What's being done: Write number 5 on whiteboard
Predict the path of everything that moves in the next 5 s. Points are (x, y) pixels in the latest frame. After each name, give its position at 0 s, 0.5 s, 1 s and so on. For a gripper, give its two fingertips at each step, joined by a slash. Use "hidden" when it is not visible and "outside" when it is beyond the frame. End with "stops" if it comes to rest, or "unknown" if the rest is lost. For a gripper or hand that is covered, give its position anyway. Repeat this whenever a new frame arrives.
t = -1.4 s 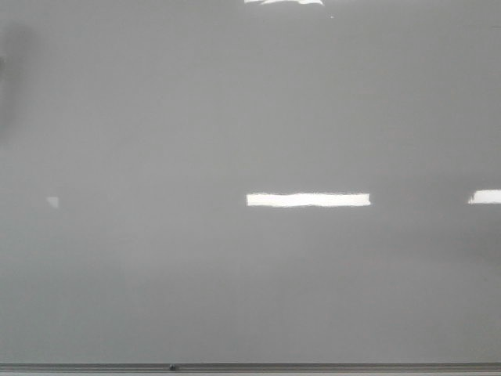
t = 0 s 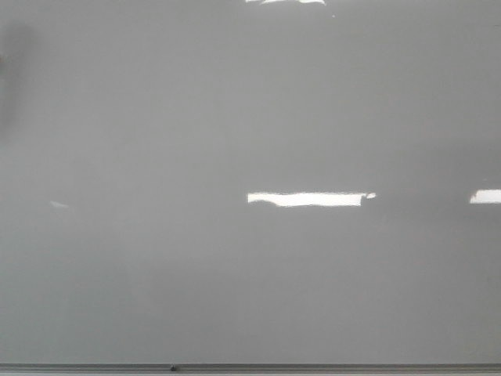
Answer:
whiteboard marker with taped magnet: hidden hidden hidden hidden hidden hidden hidden (1, 45) (51, 53) (142, 66) (203, 74)
left gripper: outside outside outside outside outside outside (14, 58)/(17, 103) (15, 59)/(6, 80) (49, 81)/(44, 83) (113, 121)/(122, 110) (157, 145)/(175, 126)

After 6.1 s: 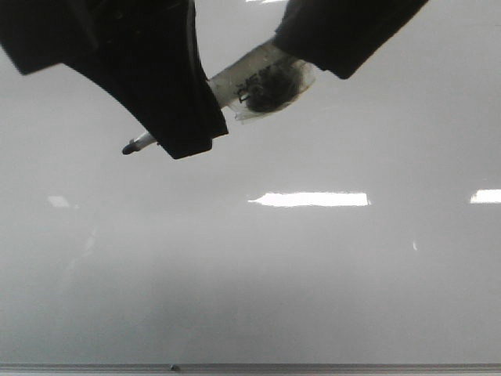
whiteboard marker with taped magnet: (244, 79) (244, 80) (357, 59) (388, 21) (351, 44) (314, 104) (305, 117) (328, 125) (304, 153) (312, 103) (346, 92)
left gripper: (194, 152)/(216, 132) (195, 166)/(219, 145) (80, 14)/(56, 2) outside outside outside outside outside outside outside outside
right gripper: (329, 69)/(288, 44) (326, 70)/(287, 45) (423, 47)/(389, 27) (443, 26)/(427, 10) (387, 56)/(374, 36) (347, 115)/(333, 96) (338, 128)/(325, 110) (367, 140)/(351, 122) (341, 182)/(327, 162) (353, 134)/(336, 116) (384, 124)/(368, 105)

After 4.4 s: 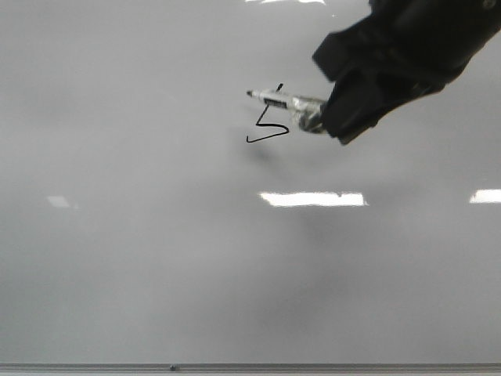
whiteboard marker with taped magnet: (301, 107) (351, 88) (339, 101) (363, 85) (355, 71) (359, 81) (360, 91) hidden hidden hidden (6, 102)
left gripper: outside outside outside outside outside outside (313, 131)/(336, 104) outside outside outside (32, 112)/(21, 138)
right gripper: (343, 139)/(326, 121) (390, 118)/(374, 99) (375, 138)/(359, 118) (411, 122)/(392, 98) (448, 112)/(413, 74) (456, 121)/(419, 81) (462, 130)/(425, 86) outside outside outside outside

